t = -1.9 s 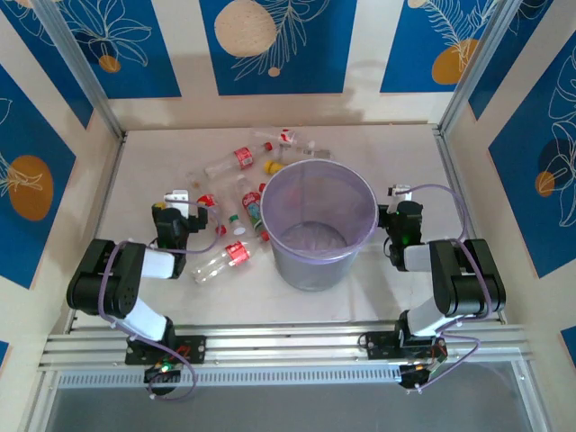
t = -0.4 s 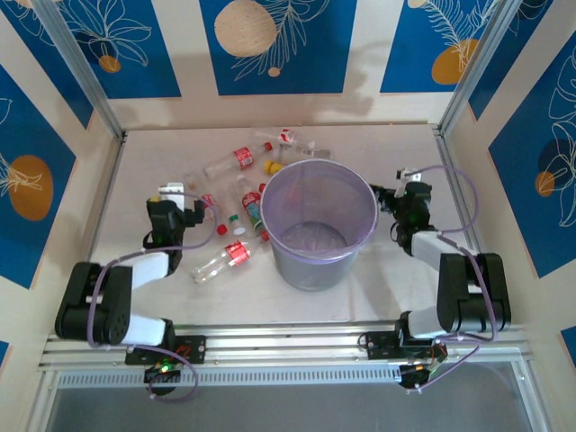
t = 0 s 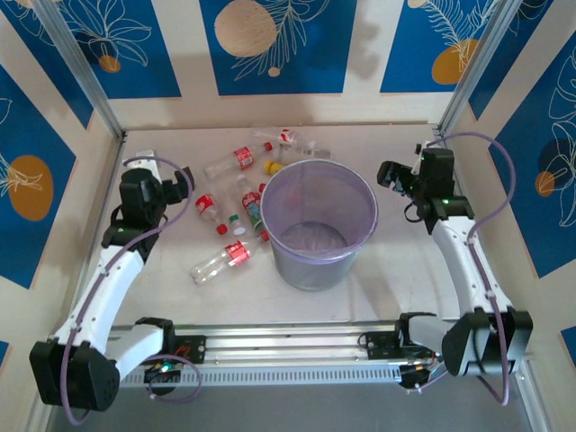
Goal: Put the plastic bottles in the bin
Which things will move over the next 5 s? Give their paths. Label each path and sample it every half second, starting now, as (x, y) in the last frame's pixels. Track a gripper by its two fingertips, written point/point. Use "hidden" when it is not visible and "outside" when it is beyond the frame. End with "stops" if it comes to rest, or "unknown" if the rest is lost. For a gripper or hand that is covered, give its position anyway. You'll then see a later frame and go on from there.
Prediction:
translucent purple bin: (319, 222) (319, 222) (319, 222) (321, 220) (350, 202) (353, 188) stops
clear bottle with red label: (227, 259) (227, 259) (227, 259) (227, 259) (227, 259) (227, 259) (227, 259) (229, 260) (236, 244) (251, 185) (257, 164)
robot's left gripper: (147, 179)/(181, 171) (168, 195)/(197, 187) (178, 210)/(205, 199) (183, 213)/(211, 205) (194, 215)/(224, 213) (205, 240)/(236, 243) (209, 251)/(239, 257) (216, 263)/(237, 269) (226, 254)/(241, 258) (241, 185)/(257, 188) (249, 173)/(265, 176)
robot's right gripper: (388, 170)/(420, 180) (364, 174)/(392, 178) (366, 196)/(383, 198) (373, 196)/(376, 196) (404, 184)/(406, 184) (403, 172)/(404, 173) (390, 159)/(412, 166) (389, 143)/(413, 150) (362, 143)/(386, 146) (291, 152)/(311, 149) (250, 148)/(269, 146)

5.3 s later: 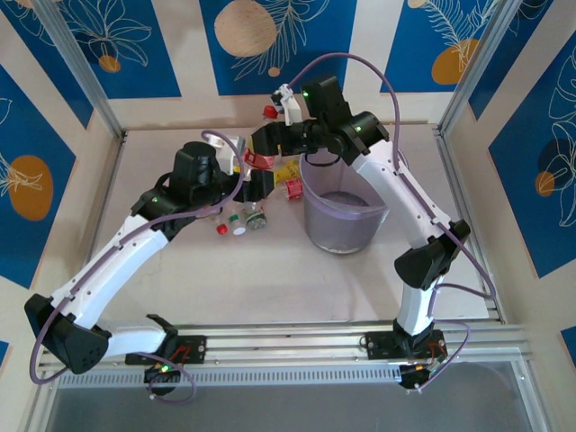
clear bottle with red label: (259, 159) (317, 128) (340, 131) (339, 158) (338, 185) (337, 194) (348, 201) stops
clear bottle with red label: (204, 200) (204, 200) (202, 200) (199, 201) (195, 203) (195, 203) (191, 173) (247, 166) (254, 158) (262, 151) (293, 140)
robot's left gripper: (243, 171)/(272, 176) (220, 182)/(250, 185) (187, 208)/(215, 197) (188, 215)/(211, 204) (188, 219)/(209, 209) (191, 218)/(207, 210) (187, 194)/(204, 187) (238, 183)/(254, 186) (245, 183)/(259, 187) (239, 180)/(265, 188) (221, 189)/(250, 192)
robot's right gripper: (253, 145)/(266, 143) (311, 95)/(325, 94) (353, 131)/(368, 132) (334, 166)/(349, 166) (331, 179)/(347, 179) (331, 174)/(354, 174) (331, 152)/(357, 150) (272, 146)/(296, 143) (245, 145)/(267, 145) (246, 142)/(260, 142) (305, 99)/(319, 99)

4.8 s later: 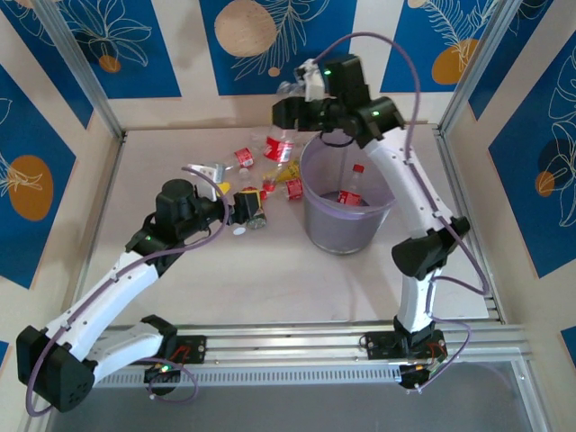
clear bottle with red label: (282, 134) (317, 151) (353, 167) (345, 183) (337, 192) (331, 198) stops
clear bottle with green band and white cap: (230, 207) (230, 207) (230, 207) (230, 207) (230, 207) (230, 207) (229, 207) (229, 205) (230, 198) (230, 192) (247, 181)
robot's left gripper: (230, 186)/(257, 193) (209, 200)/(237, 194) (209, 216)/(235, 208) (207, 207)/(233, 200) (211, 207)/(237, 200) (212, 210)/(237, 204) (213, 212)/(237, 206) (215, 213)/(236, 208) (215, 211)/(231, 207) (226, 191)/(242, 188) (246, 181)/(258, 183)
robot's right gripper: (273, 116)/(286, 116) (372, 104)/(386, 108) (357, 149)/(369, 152) (338, 172)/(350, 174) (331, 175)/(354, 180) (336, 161)/(361, 165) (343, 158)/(371, 161) (344, 161)/(377, 165) (343, 163)/(375, 167) (322, 161)/(350, 163) (272, 157)/(297, 157)

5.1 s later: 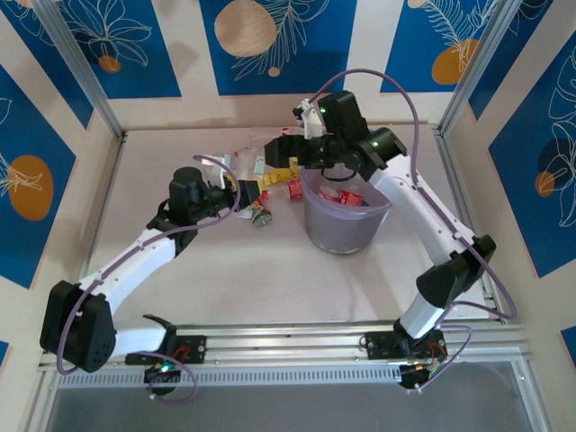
clear bottle with green band and white cap: (249, 179) (257, 181) (258, 181) (260, 179) (286, 173) (326, 167) (360, 166) (365, 184) (366, 193) (363, 196) (362, 198)
robot's left gripper: (248, 180)/(261, 183) (258, 179)/(269, 185) (257, 179)/(269, 186) (252, 176)/(273, 188) (258, 182)/(277, 196) (256, 191)/(277, 201) (239, 196)/(267, 197) (231, 206)/(260, 205) (230, 211)/(259, 209) stops
robot's right gripper: (267, 157)/(292, 157) (248, 163)/(274, 163) (250, 165)/(267, 166) (251, 166)/(266, 166) (257, 137)/(274, 135) (320, 113)/(339, 112) (357, 151)/(377, 150) (356, 180)/(376, 180) (355, 190)/(374, 190) (350, 191)/(377, 192) (342, 178)/(372, 180)

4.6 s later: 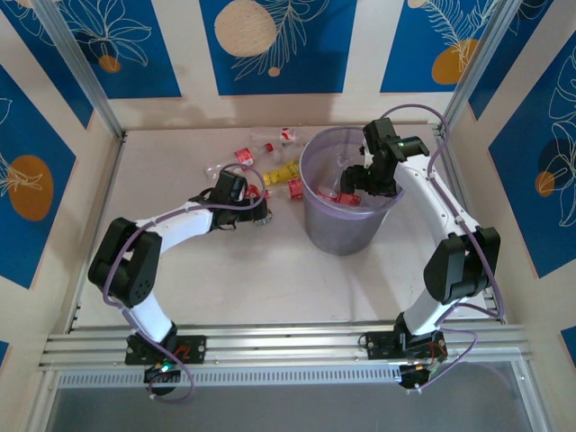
bottle with colourful cartoon label: (254, 198) (253, 195) (253, 193) (254, 192) (254, 182) (253, 168) (256, 163) (259, 158) (274, 144) (292, 128) (363, 134)
robot's left gripper: (232, 212)/(261, 209) (235, 209)/(264, 206) (237, 215)/(262, 213) (242, 216)/(258, 214) (238, 211)/(255, 210) (244, 196)/(259, 195) (247, 185)/(260, 187) (251, 187)/(264, 190) (246, 185)/(270, 192) (248, 188)/(271, 195) (247, 201)/(272, 204)
robot's right gripper: (349, 190)/(377, 192) (341, 172)/(371, 175) (340, 161)/(368, 165) (337, 162)/(364, 167) (335, 160)/(360, 165) (303, 156)/(326, 158) (256, 146)/(279, 145) (245, 147)/(263, 147) (246, 144)/(261, 143) (282, 109)/(298, 108) (356, 117)/(373, 119)

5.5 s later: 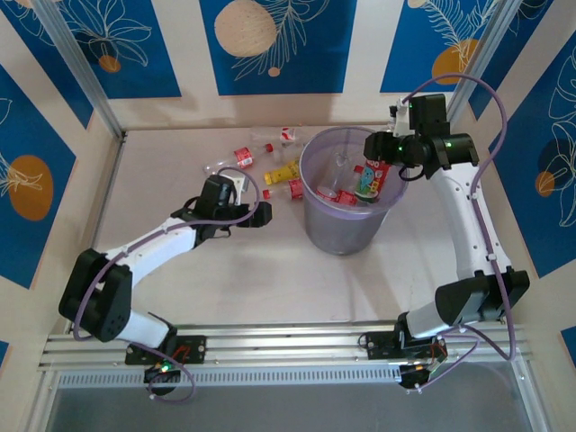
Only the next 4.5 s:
bottle with colourful cartoon label: (377, 165) (370, 183) (364, 191) (359, 199) stops
robot's left gripper: (241, 211)/(269, 211) (241, 213)/(268, 213) (240, 213)/(268, 212) (240, 212)/(268, 212) (241, 212)/(269, 213) (240, 190)/(268, 195) (206, 164)/(234, 165) (210, 158)/(236, 161) (210, 177)/(232, 180) (210, 184)/(226, 186)
robot's right gripper: (371, 149)/(390, 151) (361, 171)/(380, 172) (354, 181)/(371, 181) (344, 189)/(368, 189) (340, 181)/(368, 180) (344, 166)/(374, 167) (354, 170)/(384, 173) (363, 175)/(392, 179) stops

